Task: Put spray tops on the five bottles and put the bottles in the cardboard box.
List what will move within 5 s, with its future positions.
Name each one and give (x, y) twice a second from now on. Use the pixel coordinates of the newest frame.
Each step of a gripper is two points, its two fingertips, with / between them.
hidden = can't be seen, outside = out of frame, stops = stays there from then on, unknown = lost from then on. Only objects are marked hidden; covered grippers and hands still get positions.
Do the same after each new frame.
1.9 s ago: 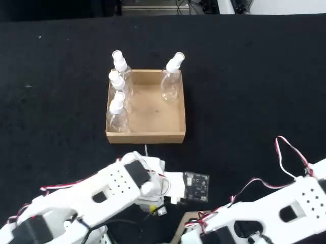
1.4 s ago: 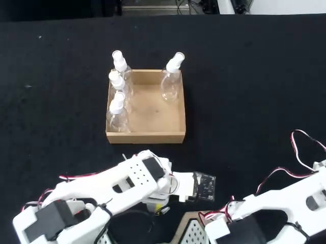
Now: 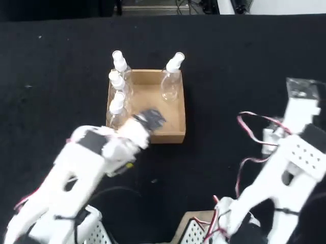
white spray top: hidden hidden (39, 76) (103, 58) (156, 61) (152, 59) (151, 61) (150, 71) (158, 87) (170, 100) (223, 87)
clear plastic bottle: (275, 135) (220, 109) (164, 120) (163, 123) (162, 125) (162, 125) (162, 125) (162, 125) (162, 125) (172, 123) (218, 113)
left gripper: (108, 150)/(121, 157) (76, 125)/(94, 132) (30, 73)/(56, 72) (92, 56)/(125, 59) (147, 55)/(176, 62) (144, 54)/(170, 59) (142, 56)/(169, 61) (142, 67)/(166, 73) (148, 81)/(170, 88) (132, 90)/(155, 99) (86, 105)/(99, 108)
right gripper: (268, 133)/(292, 138) (211, 104)/(235, 103) (149, 120)/(172, 105) (147, 121)/(170, 108) (146, 122)/(170, 109) (146, 122)/(170, 109) (146, 122)/(170, 109) (146, 122)/(170, 109) (146, 122)/(170, 109) (156, 119)/(180, 107) (203, 102)/(232, 99)

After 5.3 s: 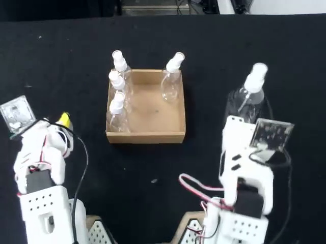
white spray top: (255, 80) (206, 70) (178, 76) (279, 66) (287, 78) (296, 90) (299, 100) (303, 108) stops
clear plastic bottle: (245, 107) (201, 97) (182, 102) (266, 92) (274, 101) (282, 110) (285, 118) (287, 121) stops
left gripper: (59, 115)/(66, 113) (64, 120)/(70, 118) stops
right gripper: (232, 92)/(263, 95) (187, 90)/(215, 84) (167, 94)/(193, 81) (253, 77)/(285, 81) (263, 87)/(292, 94) (273, 97)/(299, 107) (277, 105)/(302, 117) (279, 109)/(306, 125) (286, 107)/(316, 124) (288, 105)/(318, 122) (286, 105)/(312, 121)

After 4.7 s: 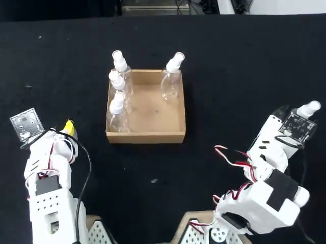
white spray top: (307, 111) (306, 107) (299, 95) (256, 86) (204, 90) (187, 96) (180, 100) (178, 103) (177, 105) stops
clear plastic bottle: (289, 122) (289, 117) (282, 104) (242, 95) (193, 100) (180, 109) (175, 114) (174, 116) stops
right gripper: (287, 105)/(317, 123) (288, 101)/(313, 116) (280, 89)/(305, 100) (234, 83)/(263, 87) (181, 90)/(211, 88) (168, 99)/(195, 95) (162, 103)/(187, 99) (161, 105)/(186, 100) stops

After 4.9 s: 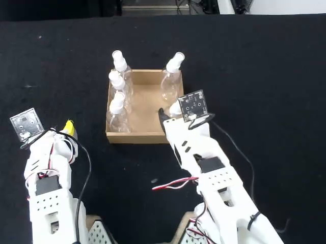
left gripper: (64, 121)/(70, 119) (65, 123)/(70, 121) (65, 123)/(70, 121) (65, 123)/(70, 121) (65, 123)/(70, 121) (65, 123)/(70, 121) (65, 123)/(70, 121) (65, 123)/(70, 121) (65, 123)/(70, 121) (65, 123)/(70, 121) (57, 133)/(62, 131)
right gripper: (161, 108)/(186, 104) (160, 103)/(184, 99) (162, 99)/(186, 96) (162, 100)/(189, 95) (161, 100)/(193, 94) (160, 101)/(197, 93) (160, 101)/(201, 91) (163, 103)/(205, 95) (187, 100)/(214, 95) (211, 97)/(224, 96) (213, 124)/(224, 124)

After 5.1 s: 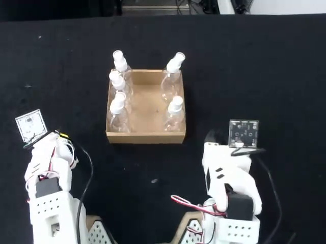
left gripper: (55, 135)/(60, 133) (59, 127)/(65, 126) (64, 157)/(69, 156) (66, 166)/(72, 166) stops
right gripper: (212, 130)/(222, 130) (215, 156)/(221, 156) (215, 163)/(221, 163) (213, 166)/(218, 166) (210, 166)/(215, 166) stops

